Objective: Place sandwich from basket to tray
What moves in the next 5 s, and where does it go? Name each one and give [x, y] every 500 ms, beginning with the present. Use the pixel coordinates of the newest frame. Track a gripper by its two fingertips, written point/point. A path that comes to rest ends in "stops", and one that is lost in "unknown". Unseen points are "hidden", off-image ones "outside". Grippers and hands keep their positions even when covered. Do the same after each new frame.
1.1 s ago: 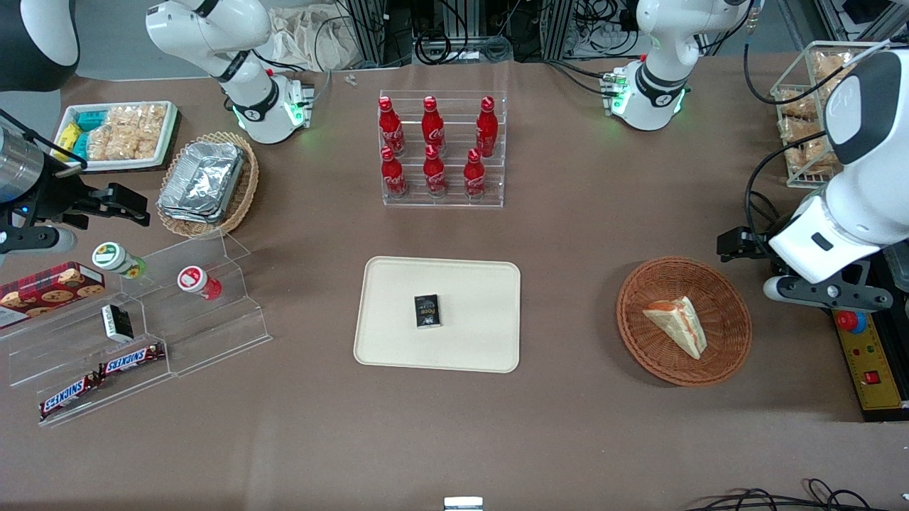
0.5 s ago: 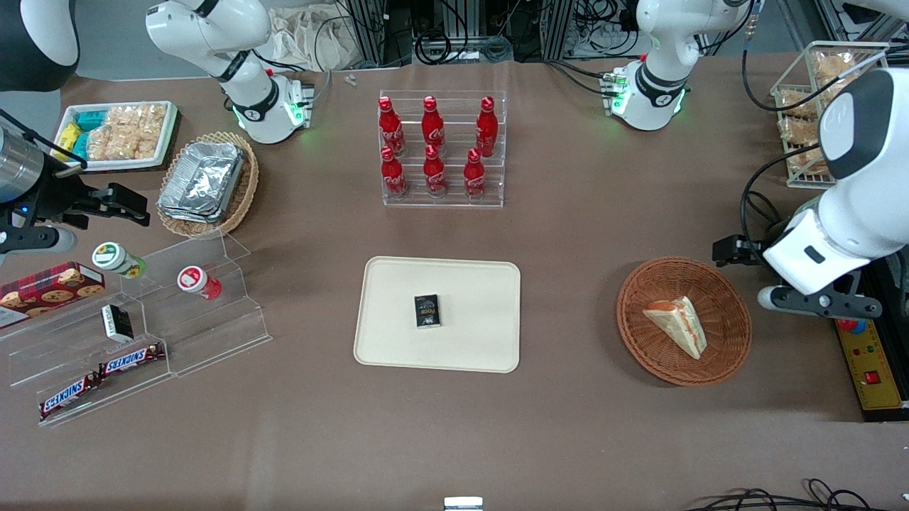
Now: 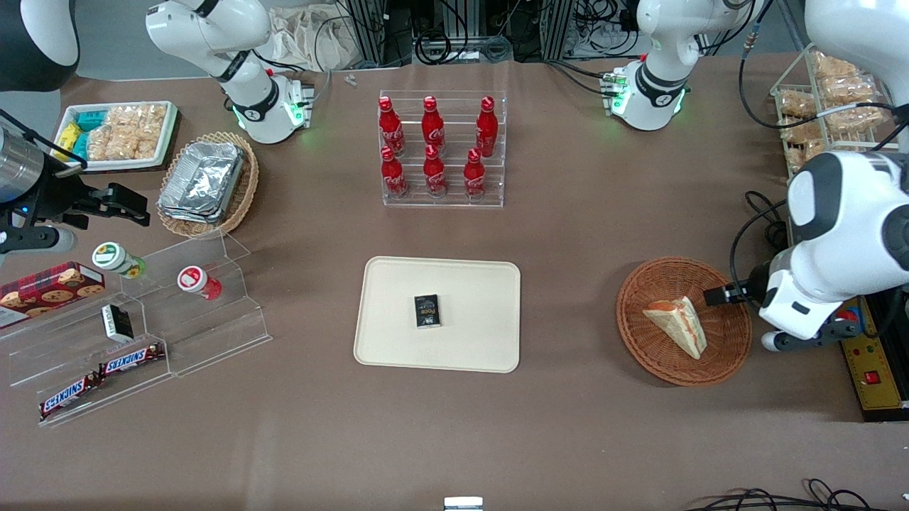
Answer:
triangular wrapped sandwich: [679, 324] [679, 324] [679, 324] [679, 324] [680, 328] [687, 318] [583, 316] [503, 328] [487, 336] stops
gripper: [711, 307]/[757, 298] [684, 325]/[715, 301] [672, 325]/[700, 301] [667, 333]/[690, 308] [673, 329]/[682, 319] [686, 317]/[693, 312] [575, 301]/[584, 298] [483, 323]/[490, 323] [477, 325]/[497, 325] [483, 314]/[524, 313] [561, 307]/[609, 303]

